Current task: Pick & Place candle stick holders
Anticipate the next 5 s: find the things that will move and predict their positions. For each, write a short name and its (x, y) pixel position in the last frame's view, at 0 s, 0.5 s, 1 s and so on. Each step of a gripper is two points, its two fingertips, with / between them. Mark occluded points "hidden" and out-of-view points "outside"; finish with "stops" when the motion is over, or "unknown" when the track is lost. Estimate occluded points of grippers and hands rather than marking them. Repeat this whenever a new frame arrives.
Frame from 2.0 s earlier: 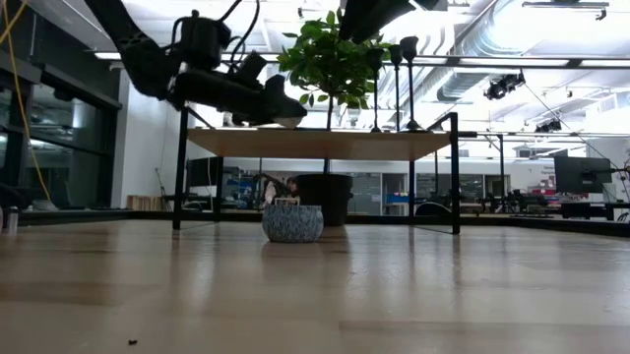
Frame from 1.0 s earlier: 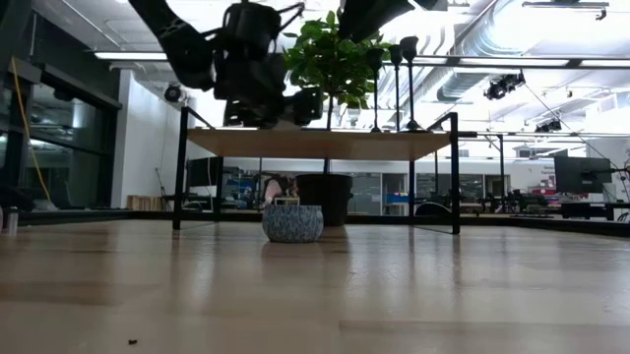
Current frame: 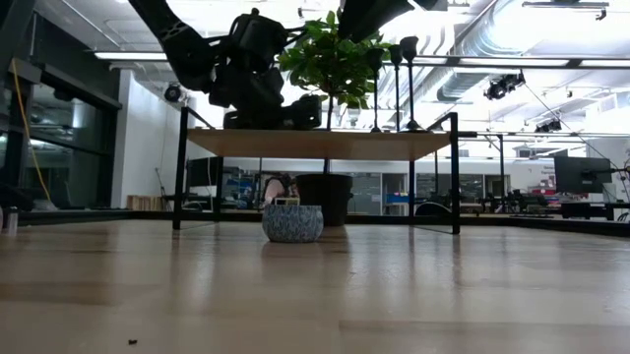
robot's left gripper: (276, 139)/(304, 135) (276, 141)/(305, 138) (273, 141)/(307, 139) (274, 140)/(307, 140) (273, 133)/(306, 132) (275, 94)/(308, 94) (264, 66)/(293, 65) (238, 56)/(261, 45) (199, 53)/(219, 33) (156, 78)/(173, 47) (143, 98)/(160, 69)
robot's right gripper: (341, 38)/(353, 42) (341, 39)/(352, 43) (341, 39)/(353, 43) (342, 40)/(354, 44) (344, 42)/(356, 46) (367, 22)/(378, 26) (420, 40)/(428, 47) (467, 72)/(466, 85) (502, 97)/(493, 109) (526, 87)/(510, 99) (518, 85)/(503, 97)

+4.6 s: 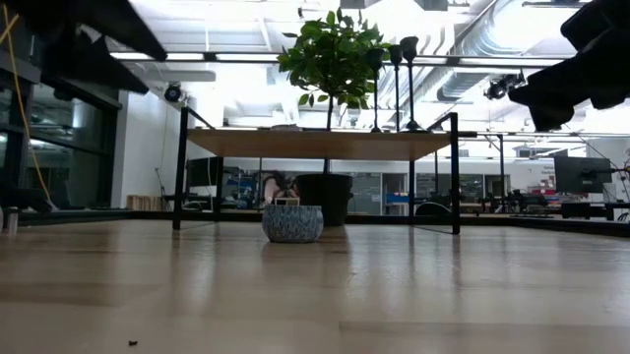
robot's left gripper: (149, 88)/(166, 58) (144, 97)/(160, 69) (144, 97)/(159, 70) (137, 105)/(149, 79) (117, 122)/(122, 95) (140, 131)/(157, 107) (154, 168)/(172, 150) (63, 197)/(74, 193) (32, 200)/(10, 191) outside outside
robot's right gripper: (528, 82)/(511, 95) (515, 87)/(499, 99) (504, 106)/(490, 116) (498, 127)/(487, 135) stops

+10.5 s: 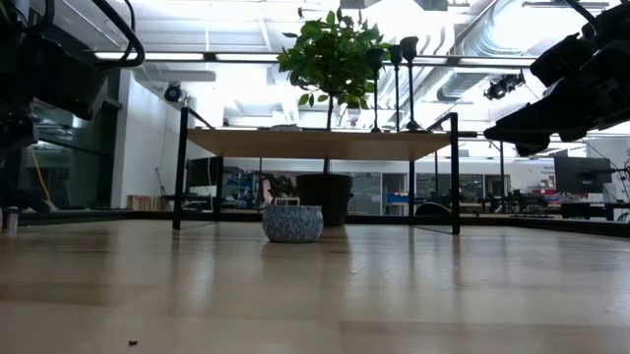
pink round candle holder: hidden hidden hidden (1, 167) (69, 128) (150, 90) (210, 72) (231, 89) (234, 104) (231, 111) (231, 113)
robot's left gripper: outside outside outside outside (87, 142)/(87, 142) (174, 69)/(174, 69) (216, 71)/(216, 71) (221, 104)/(221, 104) (224, 113)/(224, 113) (231, 115)/(231, 115) (239, 117)/(239, 117)

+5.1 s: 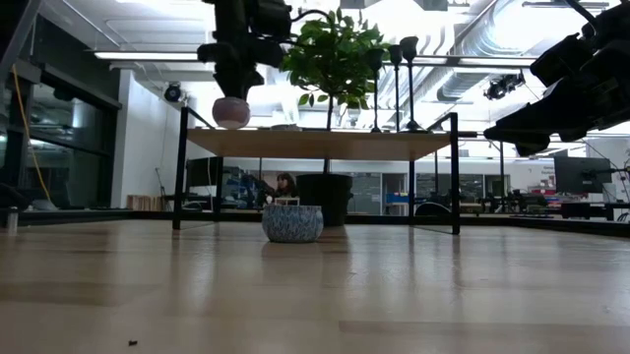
pink round candle holder: (231, 113) (234, 118) (237, 123) (239, 129) stops
robot's left gripper: (238, 117)/(238, 117) (247, 119)/(247, 119) (245, 120)/(245, 120) (242, 131)/(242, 131) stops

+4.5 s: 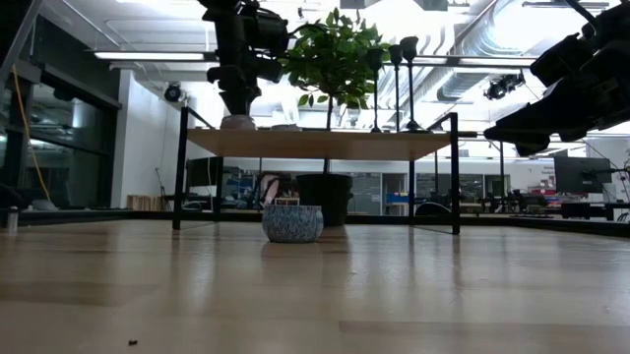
robot's left gripper: (242, 130)/(242, 130) (243, 130)/(242, 130) (241, 125)/(239, 125) (235, 103)/(233, 102) (227, 80)/(226, 77) (229, 52)/(227, 47) (226, 26)/(223, 21) (222, 10)/(218, 5) outside (279, 56)/(278, 53) (320, 92)/(323, 91)

